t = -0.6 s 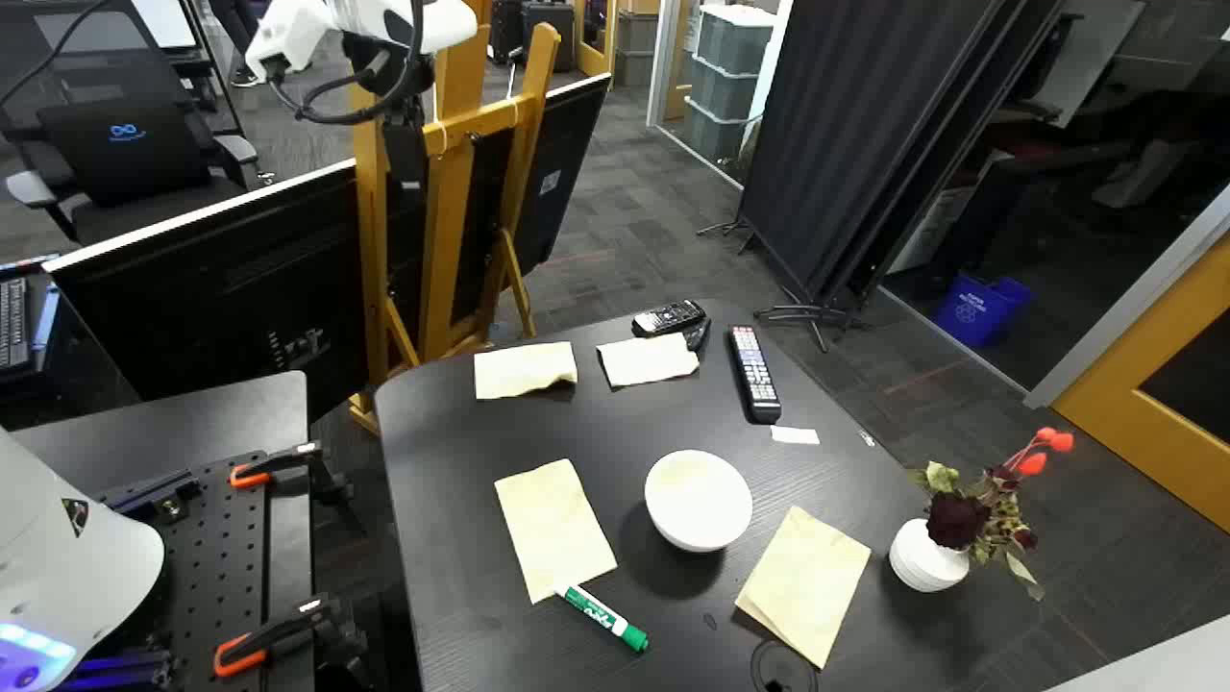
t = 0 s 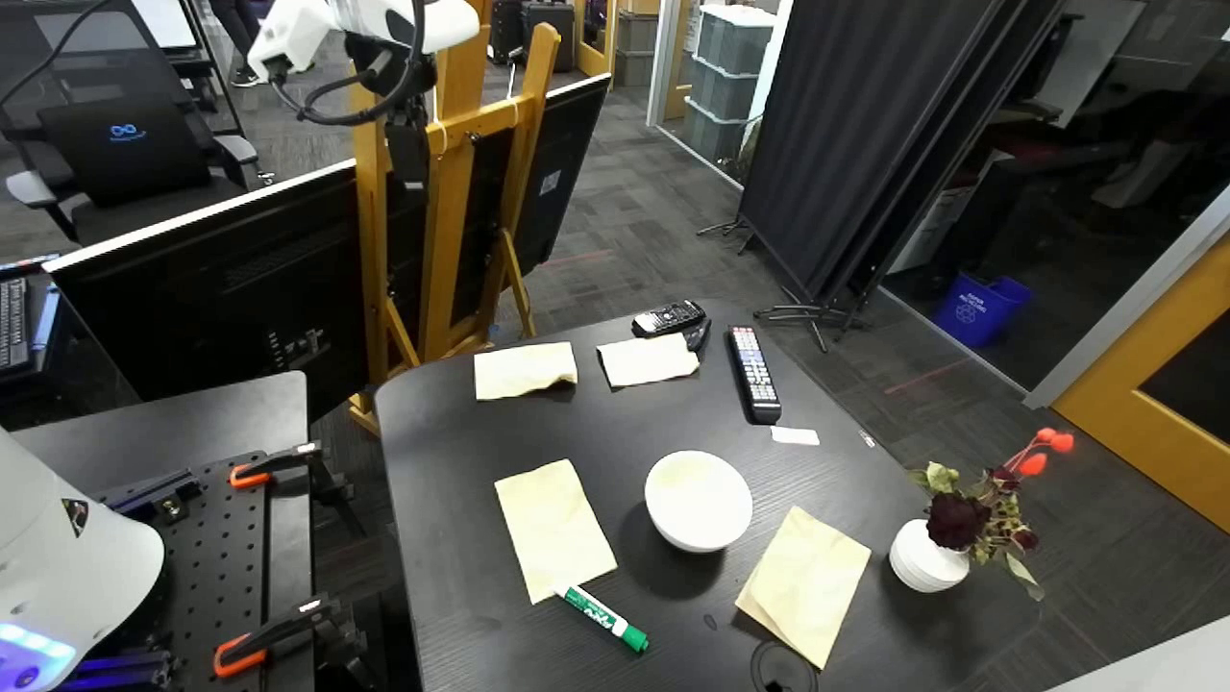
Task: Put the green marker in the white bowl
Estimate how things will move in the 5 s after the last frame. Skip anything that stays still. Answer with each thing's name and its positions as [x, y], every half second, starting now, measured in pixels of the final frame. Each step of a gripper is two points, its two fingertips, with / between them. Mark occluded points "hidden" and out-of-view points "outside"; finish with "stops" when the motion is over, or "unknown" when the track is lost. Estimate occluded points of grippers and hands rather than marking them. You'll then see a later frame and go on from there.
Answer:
gripper: [424, 199]/[424, 157] [475, 240]/[492, 191] [488, 346]/[527, 284] [491, 451]/[541, 383] [487, 572]/[549, 496] [489, 646]/[557, 570] [525, 648]/[589, 585] [568, 584]/[624, 536] [588, 577]/[641, 529] [586, 604]/[638, 550] [577, 626]/[630, 571]

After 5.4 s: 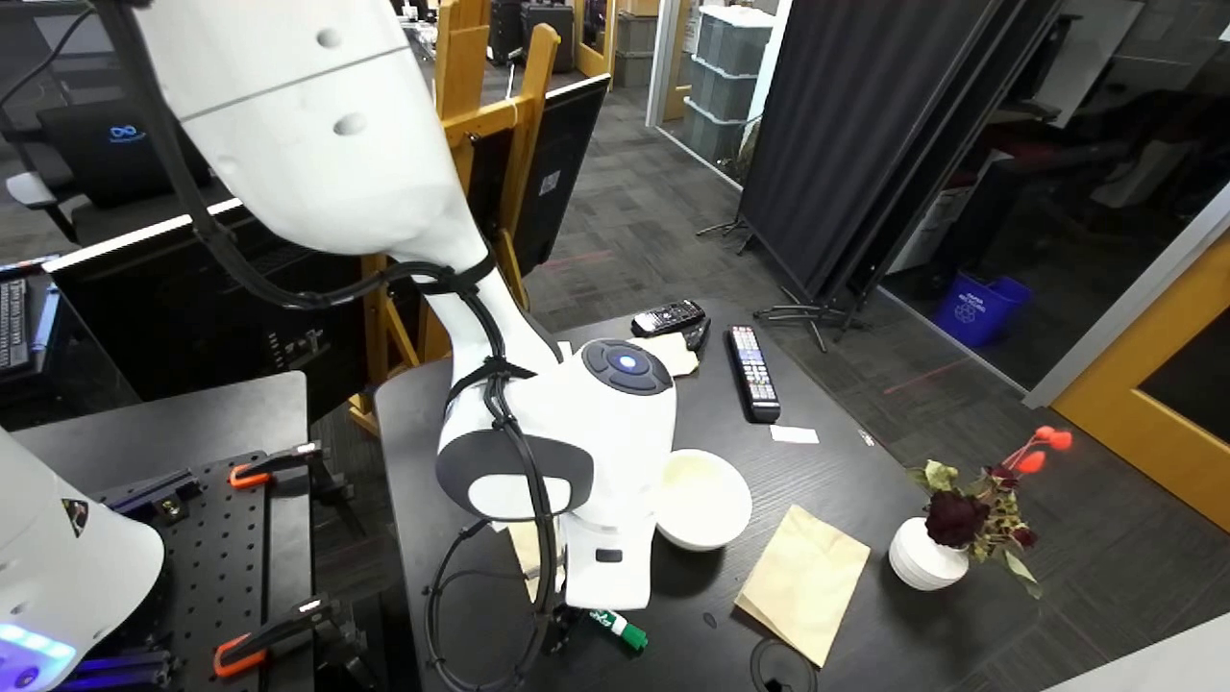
green and white marker: [602, 613] [599, 619] [621, 620] [652, 583] [696, 501] [700, 470] [691, 483] [677, 517] [677, 521] [688, 507] [697, 498]
gripper: [564, 648]/[618, 595] [582, 643]/[607, 618] [601, 650]/[613, 637] [650, 591]/[661, 577] [694, 507]/[704, 493] [702, 469]/[711, 455] [686, 489]/[694, 476] [671, 527]/[681, 515] [672, 528]/[684, 517] [683, 516]/[695, 505] [699, 500]/[710, 489]

